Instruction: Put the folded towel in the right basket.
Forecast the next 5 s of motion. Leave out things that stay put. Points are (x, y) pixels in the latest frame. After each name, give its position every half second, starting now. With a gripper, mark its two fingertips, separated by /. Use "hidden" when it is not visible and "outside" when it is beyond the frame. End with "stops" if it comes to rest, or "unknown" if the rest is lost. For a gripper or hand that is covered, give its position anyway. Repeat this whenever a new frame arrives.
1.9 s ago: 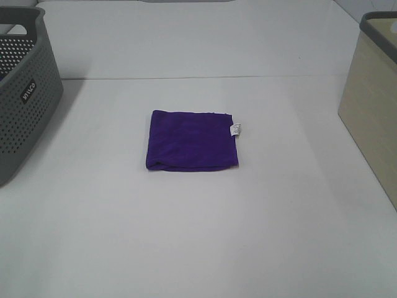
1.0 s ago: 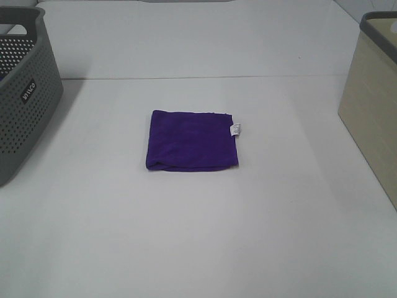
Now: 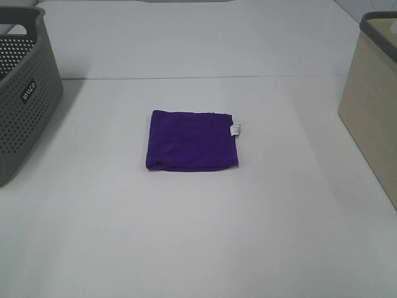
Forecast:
black robot gripper: outside outside outside outside outside outside (252, 102)/(293, 115) (230, 111)/(266, 125) (222, 120)/(255, 133) (220, 127)/(252, 141) (212, 130)/(242, 145)

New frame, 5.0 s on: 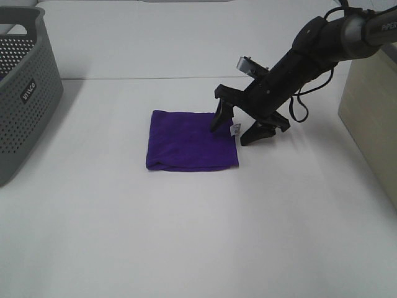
folded purple towel: (192, 141) (175, 140) (169, 142) (237, 43) hidden hidden hidden hidden hidden hidden hidden
black robot gripper: (212, 130)/(242, 145) (181, 137)/(203, 142) (185, 146)/(190, 144) (245, 15)/(249, 16) outside outside outside outside outside outside outside

